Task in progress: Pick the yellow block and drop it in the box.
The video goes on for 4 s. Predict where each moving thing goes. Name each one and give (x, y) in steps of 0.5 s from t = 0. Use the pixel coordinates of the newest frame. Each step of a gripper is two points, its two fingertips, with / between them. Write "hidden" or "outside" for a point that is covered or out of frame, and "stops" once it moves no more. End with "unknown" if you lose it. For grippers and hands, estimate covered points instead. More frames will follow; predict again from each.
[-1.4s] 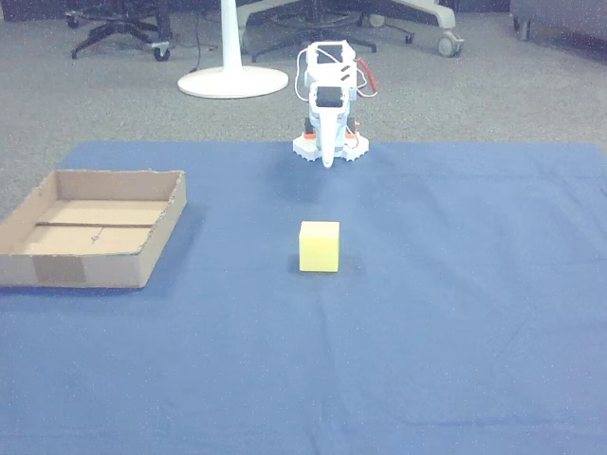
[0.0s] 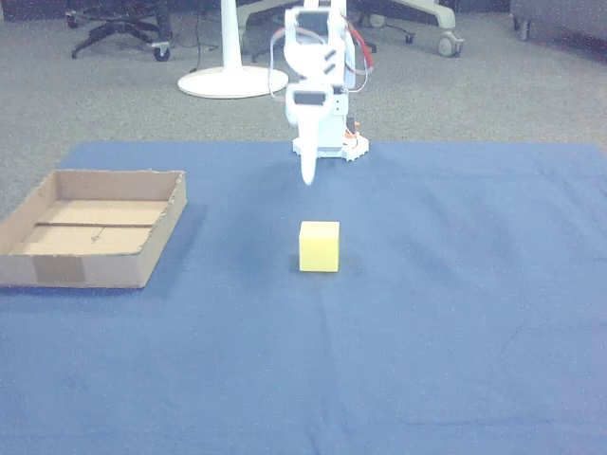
yellow block: (320, 246) (320, 243) (318, 198) (265, 140) (145, 157) (93, 190) (91, 220) stops
white robot gripper: (308, 183)/(309, 178) (316, 223)/(316, 215) (317, 204)/(318, 196) (261, 143)/(268, 141) (133, 154)/(152, 156) (85, 173)/(109, 175) (150, 147)/(171, 155) (324, 159)/(325, 156) (327, 167)/(328, 164)

